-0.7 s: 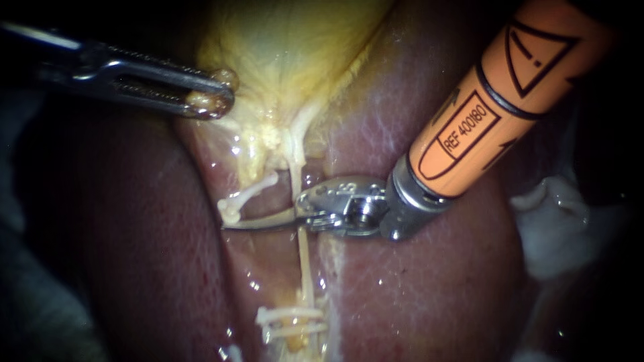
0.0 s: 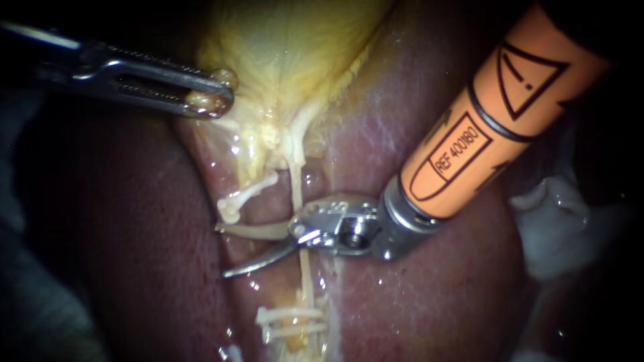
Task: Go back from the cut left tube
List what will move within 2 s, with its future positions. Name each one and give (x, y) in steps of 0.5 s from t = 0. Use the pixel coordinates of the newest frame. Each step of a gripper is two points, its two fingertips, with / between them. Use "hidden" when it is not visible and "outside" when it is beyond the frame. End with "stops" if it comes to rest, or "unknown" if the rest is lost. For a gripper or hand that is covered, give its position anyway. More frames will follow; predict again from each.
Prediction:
yellow gallbladder: (292, 62) (292, 62) (293, 63) (300, 66) (306, 69)
left gripper: (233, 94)/(226, 109) (231, 90)/(224, 106) (235, 93)/(228, 108) (250, 99)/(242, 114) (265, 104)/(257, 119)
right gripper: (215, 228)/(223, 275) (287, 239)/(297, 301) (379, 191)/(383, 257) (405, 178)/(408, 242) (406, 178)/(409, 242)

